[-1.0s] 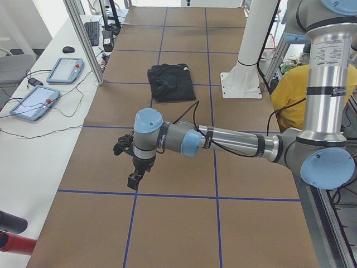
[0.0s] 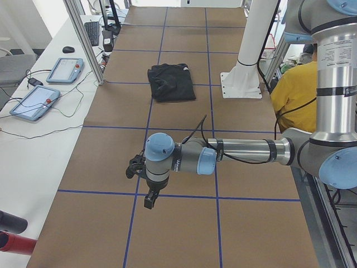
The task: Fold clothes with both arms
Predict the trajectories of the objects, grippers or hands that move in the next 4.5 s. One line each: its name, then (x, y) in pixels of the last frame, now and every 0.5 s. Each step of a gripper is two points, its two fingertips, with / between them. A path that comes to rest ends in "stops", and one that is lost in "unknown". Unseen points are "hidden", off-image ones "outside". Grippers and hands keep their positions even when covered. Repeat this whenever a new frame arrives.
robot's left gripper: (152, 205)/(161, 186) (154, 208)/(163, 189) (164, 213)/(171, 193) (164, 213)/(172, 193) (164, 212)/(172, 192) (165, 212)/(172, 192) (166, 214)/(173, 194) (169, 216)/(176, 196) (169, 215)/(176, 195) (167, 213)/(175, 193)

